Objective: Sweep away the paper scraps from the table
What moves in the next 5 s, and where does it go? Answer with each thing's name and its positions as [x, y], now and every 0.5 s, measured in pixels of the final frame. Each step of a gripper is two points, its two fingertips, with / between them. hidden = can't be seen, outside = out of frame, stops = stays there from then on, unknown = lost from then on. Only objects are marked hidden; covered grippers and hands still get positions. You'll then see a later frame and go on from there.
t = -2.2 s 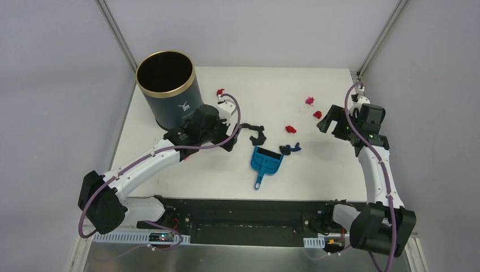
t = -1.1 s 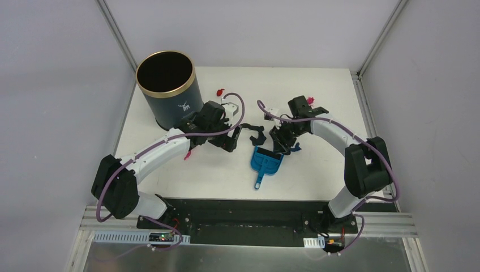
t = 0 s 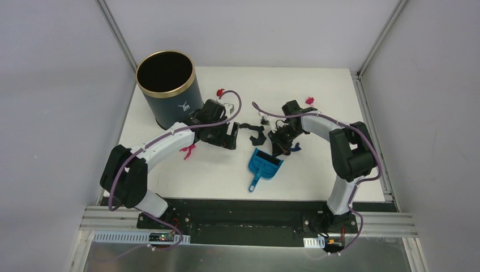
blue hand brush: [264, 165] [264, 165] [264, 165] [264, 165] [264, 165] [265, 168] [265, 170] [265, 171] [265, 171] [266, 170] [274, 157]
robot's left gripper: [218, 142]/[236, 147] [239, 167]/[253, 174] [241, 176]/[256, 184] [216, 174]/[233, 173] [208, 178]/[225, 175] [207, 177]/[224, 173] [208, 178]/[225, 174] [208, 178]/[225, 175] [208, 178]/[225, 175] [209, 178]/[226, 175] [231, 169]/[246, 174]
robot's right gripper: [273, 156]/[273, 156] [282, 155]/[284, 152] [279, 157]/[280, 152] [265, 163]/[262, 156] [267, 168]/[261, 160] [267, 172]/[259, 165] [270, 178]/[259, 170] [266, 175]/[259, 171] [269, 177]/[260, 171] [264, 176]/[260, 173] [275, 159]/[274, 154]

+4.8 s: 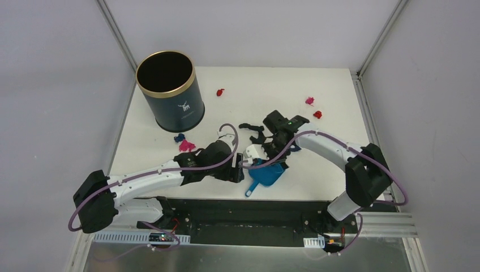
blue hand brush: [271, 162] [280, 148] [279, 130] [282, 126] [281, 125] [274, 126] [252, 158] [250, 176] stops
robot's left gripper: [228, 172]/[243, 176] [239, 162]/[253, 168] [257, 148]/[270, 153] [272, 130]/[281, 135] [270, 127]/[275, 129] [268, 130]/[269, 130] [243, 157]/[244, 158] [241, 173]/[242, 174] [245, 172]/[245, 173] stops
robot's right gripper: [270, 165]/[268, 160] [281, 147]/[282, 142] [277, 125]/[281, 125] [278, 122]/[281, 122] [278, 121]/[281, 122] [275, 124]/[283, 126] [284, 140]/[287, 133] [278, 158]/[277, 150] [271, 164]/[270, 156] [271, 168]/[271, 160] [271, 167]/[270, 162]

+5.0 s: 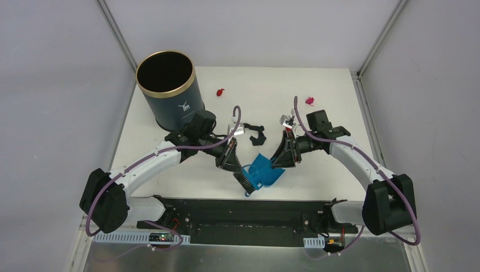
blue dustpan: [265, 173] [265, 173] [265, 173] [265, 173] [265, 173] [265, 173] [265, 173] [265, 171] [272, 166] [269, 172] [274, 172]
blue hand brush: [251, 176] [251, 172] [251, 171] [250, 170] [264, 154] [291, 124] [293, 125] [295, 124] [308, 111] [308, 111] [297, 132]
robot's left gripper: [244, 169]/[244, 170] [242, 162]/[243, 163] [243, 162]/[243, 162] [241, 160]/[242, 161] [232, 155]/[239, 161] [247, 179]/[257, 193] [250, 184]/[257, 193] [248, 188]/[252, 194] [247, 180]/[250, 184] [244, 185]/[246, 188] [254, 183]/[256, 187]
robot's right gripper: [271, 166]/[270, 162] [270, 165]/[269, 162] [269, 164]/[268, 161] [268, 163]/[268, 162] [277, 145]/[277, 145] [305, 124]/[306, 124] [305, 127]/[306, 127] [305, 127]/[306, 127] [315, 112]/[316, 111] [313, 107]/[313, 107] [299, 127]/[299, 127]

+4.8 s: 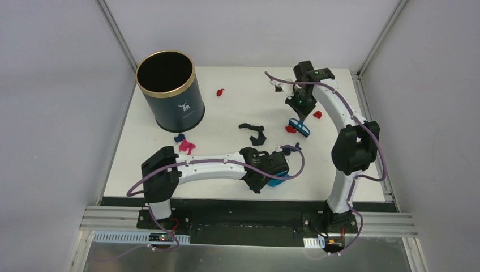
blue dustpan: [273, 174] [277, 170] [278, 169] [285, 166] [286, 162] [289, 159] [289, 158] [287, 158] [285, 156] [280, 135] [258, 107]
blue hand brush: [300, 124] [291, 150] [307, 137] [332, 110] [319, 126] [308, 142] [307, 148] [317, 136] [319, 133] [303, 143] [291, 149]
red paper scrap: [318, 114] [318, 114] [318, 114] [316, 117] [306, 130] [299, 138] hidden [282, 150] [279, 148] [279, 136] [259, 110]
dark blue paper scrap: [289, 149] hidden hidden [287, 174] hidden hidden hidden hidden hidden [283, 135] [261, 113]
robot's left gripper: [252, 184]/[255, 188] [256, 180]/[259, 183] [249, 183]/[252, 186] [265, 177]/[268, 181] [266, 176]/[269, 179] [269, 172]/[272, 175] [266, 172]/[269, 175] [264, 171]/[266, 174] [263, 171]/[266, 174] [257, 159]/[260, 162] [234, 125]/[238, 127]
robot's right gripper: [302, 119]/[303, 118] [292, 150]/[292, 149] [306, 130]/[306, 130] [339, 98]/[340, 98] [326, 109]/[326, 109] [306, 141]/[306, 141] [309, 139]/[309, 138] [323, 128]/[324, 128] [325, 126]/[326, 126] [317, 137]/[317, 137] [301, 147]/[301, 147]

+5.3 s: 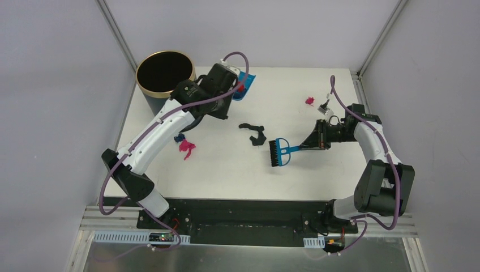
blue dustpan: [239, 86] [209, 61] [184, 48] [169, 45] [161, 43] [169, 46] [195, 72] [217, 110] [217, 144] [217, 159] [218, 161]
blue hand brush: [284, 152] [284, 151] [283, 152] [283, 153] [283, 153] [283, 153] [283, 153] [284, 142] [272, 111] [238, 84] [227, 74]
red paper scrap: hidden [190, 50] [178, 51] hidden hidden hidden hidden hidden hidden hidden hidden
red paper scrap: [240, 88] [211, 60] [186, 48] hidden hidden hidden hidden hidden hidden hidden hidden
dark blue paper scrap: [239, 93] [210, 67] [185, 56] hidden hidden hidden hidden hidden hidden hidden hidden
robot's left gripper: [219, 111]/[224, 113] [204, 90]/[208, 90] [194, 68]/[198, 66] [196, 68]/[197, 64] [183, 56]/[181, 52] [188, 59]/[185, 55] [199, 73]/[200, 71] [208, 139]/[211, 139] [202, 167]/[206, 168] [197, 181]/[202, 182] [203, 179]/[207, 180]
robot's right gripper: [299, 147]/[300, 147] [299, 147]/[299, 147] [299, 148]/[299, 148] [299, 148]/[299, 149] [298, 149]/[299, 149] [298, 149]/[299, 149] [298, 149]/[299, 149] [299, 148]/[299, 148] [291, 92]/[291, 92] [246, 85]/[247, 85] [237, 72]/[237, 73]

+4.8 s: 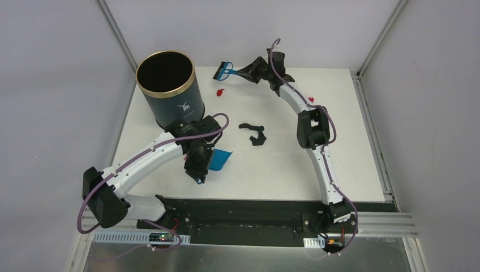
blue dustpan: [216, 161] [221, 161] [214, 156] [212, 160] [232, 163] [250, 169] [250, 169] [250, 171] [250, 171] [264, 172] [263, 177]
blue hand brush: [227, 71] [227, 80] [230, 99] [258, 128] [309, 111] [329, 105] [323, 119] [320, 120] [318, 123] [314, 122] [304, 125]
small red paper scrap: [220, 92] [220, 92] [226, 107] [255, 140] [272, 151] stops
long black paper scrap: [255, 133] [255, 133] [255, 133] [267, 138] [285, 141] stops
robot's left gripper: [200, 180]/[204, 181] [205, 179]/[209, 180] [198, 179]/[203, 180] [195, 184]/[199, 185] [211, 178]/[215, 180] [230, 179]/[235, 183] [228, 183]/[235, 191] [225, 181]/[233, 188] [225, 185]/[228, 187] [237, 183]/[240, 186] [239, 184]/[242, 188]
robot's right gripper: [237, 73]/[238, 73] [236, 81]/[236, 81] [240, 99]/[240, 100] [268, 124]/[269, 125] [322, 108]/[322, 108] [342, 100]/[343, 101] [332, 119]/[333, 119] [330, 117]/[331, 117] [329, 117]/[330, 117] [321, 115]/[321, 115] [303, 124]/[304, 123]

